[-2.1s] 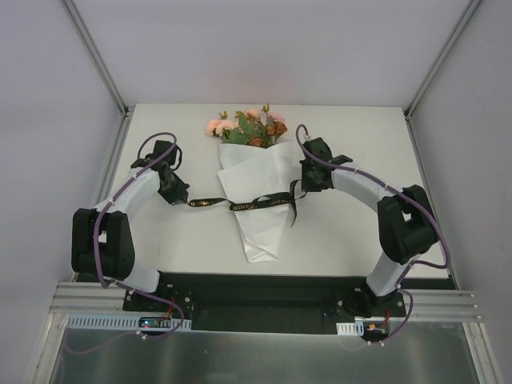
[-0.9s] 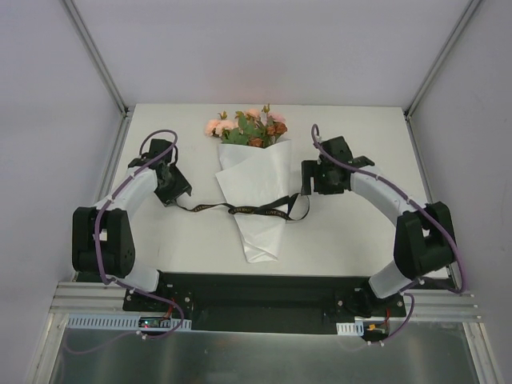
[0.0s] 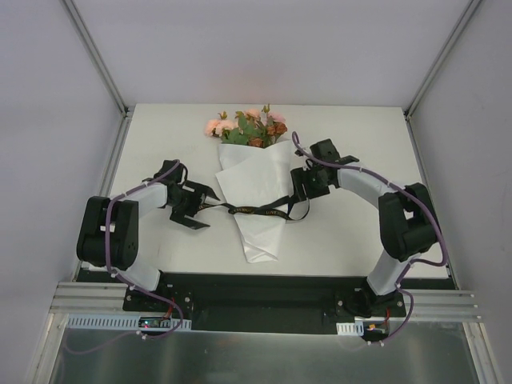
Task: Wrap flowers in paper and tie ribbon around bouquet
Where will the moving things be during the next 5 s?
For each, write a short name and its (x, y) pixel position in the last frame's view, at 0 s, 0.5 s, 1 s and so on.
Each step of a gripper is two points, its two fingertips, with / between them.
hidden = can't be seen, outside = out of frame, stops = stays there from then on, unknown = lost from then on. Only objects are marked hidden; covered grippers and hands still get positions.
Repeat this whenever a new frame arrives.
black ribbon with gold lettering: (253, 209) (254, 207) (256, 198) (253, 201) (254, 198) (252, 198) (254, 200) (259, 202) (261, 205) stops
robot's left gripper: (209, 224)/(218, 200) (215, 207)/(215, 206) (213, 206)/(213, 205) (214, 197)/(214, 197) (213, 194)/(213, 193) (195, 198)/(195, 198) (168, 211)/(168, 211) (158, 214)/(158, 214) (158, 211)/(158, 211) (197, 215)/(209, 197) (232, 229)/(238, 207)
robot's right gripper: (295, 201)/(309, 197) (306, 201)/(306, 201) (324, 162)/(324, 162) (328, 176)/(328, 176) (340, 181)/(340, 181) (345, 187)/(345, 187) (362, 195)/(362, 195) (376, 197)/(376, 197) (380, 192)/(381, 194) (338, 182)/(356, 201) (300, 199)/(314, 219)

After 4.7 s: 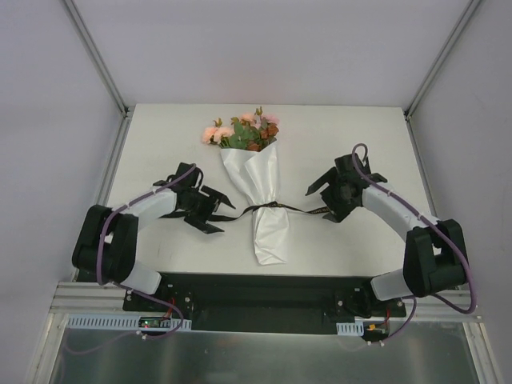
robot's left gripper: (223, 229)/(234, 208) (239, 225)/(243, 205) (238, 209)/(238, 208) (222, 204)/(223, 203) (217, 204)/(218, 205) (208, 209)/(209, 209) (226, 193)/(227, 193) (210, 208)/(211, 208) (213, 204)/(213, 204) (224, 201)/(225, 201) (228, 207)/(229, 207)
robot's right gripper: (308, 195)/(324, 215) (296, 202)/(309, 219) (303, 203)/(303, 203) (302, 194)/(302, 194) (312, 193)/(312, 193) (310, 208)/(310, 208) (292, 204)/(292, 204) (316, 206)/(316, 206) (304, 208)/(304, 208) (303, 211)/(303, 211) (299, 211)/(299, 211)

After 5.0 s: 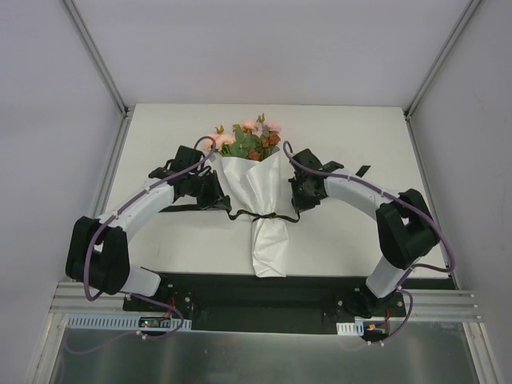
black ribbon with gold lettering: (264, 211) (260, 214) (260, 214) (259, 213) (254, 211) (249, 211) (247, 211) (246, 211) (244, 211) stops
robot's left gripper: (231, 207)/(232, 207) (257, 211)/(257, 211) (262, 213)/(263, 213) (263, 214)/(264, 213) (258, 220)/(259, 220) (258, 224)/(258, 224) (260, 223)/(261, 223) (259, 226)/(260, 226) (265, 215)/(265, 215) (262, 217)/(262, 217) (252, 212)/(253, 211)
robot's right gripper: (297, 211)/(297, 211) (325, 184)/(342, 193) (324, 191)/(337, 201) (335, 197)/(335, 197) (277, 164)/(277, 164) (243, 200)/(243, 200) (234, 216)/(236, 215) (239, 201)/(247, 200) (274, 217)/(281, 209) (233, 244)/(235, 231) (236, 234)/(235, 226)

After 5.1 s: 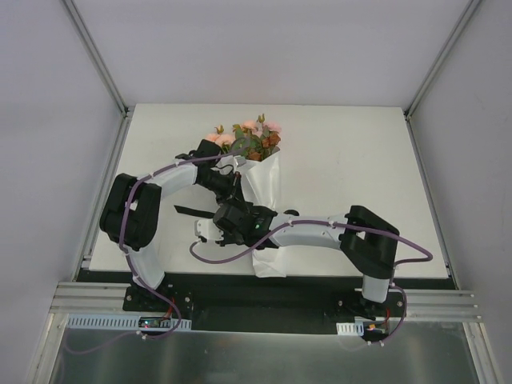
robot's left gripper: (250, 211)/(250, 211) (247, 208)/(247, 208) (245, 206)/(245, 206) (243, 208)/(243, 207) (235, 224)/(235, 224) (226, 237)/(227, 237) stops
robot's right gripper: (235, 230)/(235, 223) (236, 220)/(235, 215) (231, 217)/(230, 211) (233, 219)/(233, 213) (243, 204)/(251, 192) (229, 180)/(233, 177) (225, 208)/(230, 202) (227, 206)/(232, 199) (223, 194)/(229, 186) (223, 202)/(228, 194) (224, 199)/(224, 199)

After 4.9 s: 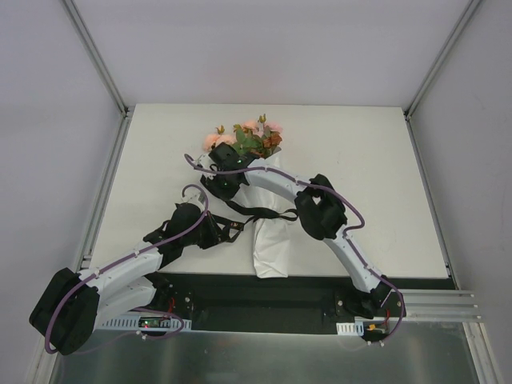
robot's left gripper: (229, 237)/(229, 237) (229, 236)/(229, 235) (229, 235)/(229, 235) (231, 234)/(231, 234) (241, 209)/(241, 209) (243, 208)/(244, 208) (235, 207)/(235, 207) (226, 207)/(227, 207) (226, 207)/(227, 207) (230, 203)/(230, 203) (226, 206)/(227, 206)
robot's right gripper: (224, 199)/(224, 199) (216, 203)/(216, 203) (218, 231)/(219, 231) (227, 210)/(233, 204) (252, 252)/(257, 238) (217, 244)/(221, 230) (205, 236)/(208, 223) (198, 233)/(201, 223) (202, 236)/(202, 236) (201, 234)/(202, 225) (204, 239)/(206, 226)

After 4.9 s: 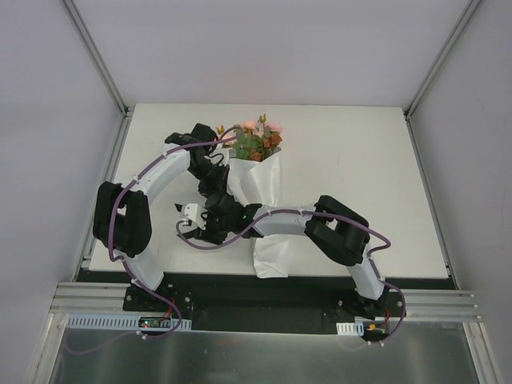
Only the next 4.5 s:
robot's right gripper: (205, 240)/(207, 227) (199, 238)/(201, 223) (205, 236)/(205, 236) (225, 243)/(227, 239) (214, 245)/(223, 231) (216, 242)/(218, 239) (222, 244)/(222, 244) (218, 246)/(229, 232) (210, 243)/(229, 232) (206, 243)/(225, 236)

